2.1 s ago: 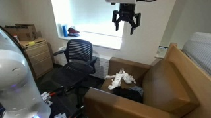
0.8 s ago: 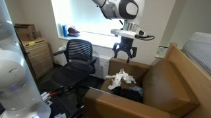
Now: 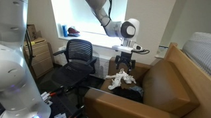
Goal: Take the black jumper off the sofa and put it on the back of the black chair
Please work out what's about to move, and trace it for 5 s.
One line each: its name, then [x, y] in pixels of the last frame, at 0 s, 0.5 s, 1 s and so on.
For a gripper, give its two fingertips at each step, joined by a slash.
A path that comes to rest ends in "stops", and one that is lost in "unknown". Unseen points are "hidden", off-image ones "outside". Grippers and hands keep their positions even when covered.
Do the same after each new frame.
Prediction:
black jumper: [128, 94] [128, 94] [128, 94] [128, 94] [128, 94] [128, 94] [128, 94] [128, 94] [128, 94] [127, 91] [126, 83]
gripper: [128, 73]/[118, 69] [129, 83]/[122, 79] [129, 83]/[122, 79] [126, 91]/[120, 88] [124, 91]/[118, 88] [123, 91]/[119, 86] [122, 91]/[120, 86] [122, 93]/[121, 90] [121, 93]/[120, 92] [123, 84]/[122, 84] [127, 66]/[127, 66]

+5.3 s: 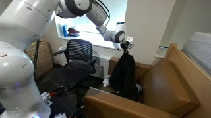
black jumper: [125, 78] [119, 68] [117, 63] [119, 65] [105, 61] [92, 54] [91, 49] [89, 44] [87, 39] [85, 33] [88, 34]
gripper: [126, 56]/[126, 55] [125, 39]/[125, 39] [122, 28]/[122, 27] [128, 40]/[128, 39] [105, 25]/[105, 25] [88, 21]/[88, 20] [88, 21]/[88, 21] [86, 3]/[85, 3] outside outside outside

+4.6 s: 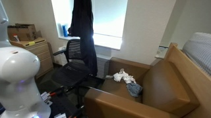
black jumper: [84, 32] [89, 34] [93, 27] [89, 24] [91, 32] [93, 39] [94, 44] [93, 46] [93, 47] [92, 49] [92, 53]
gripper: outside outside outside outside outside outside [87, 12]/[87, 11] [88, 13]/[88, 12] [89, 12]/[89, 11] [84, 14]/[84, 13] [80, 21]/[80, 20]

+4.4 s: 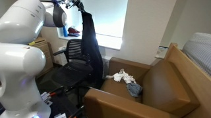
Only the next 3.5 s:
black jumper: [92, 49] [92, 52] [92, 55] [91, 58] [90, 60] [89, 61] [89, 62] [90, 63]
gripper: [85, 13]/[85, 13] [80, 18]/[80, 18] [83, 29]/[83, 29] [84, 30]/[83, 29] [82, 34]/[81, 34] [80, 36]/[80, 36] [79, 39]/[79, 39] [78, 43]/[78, 43]

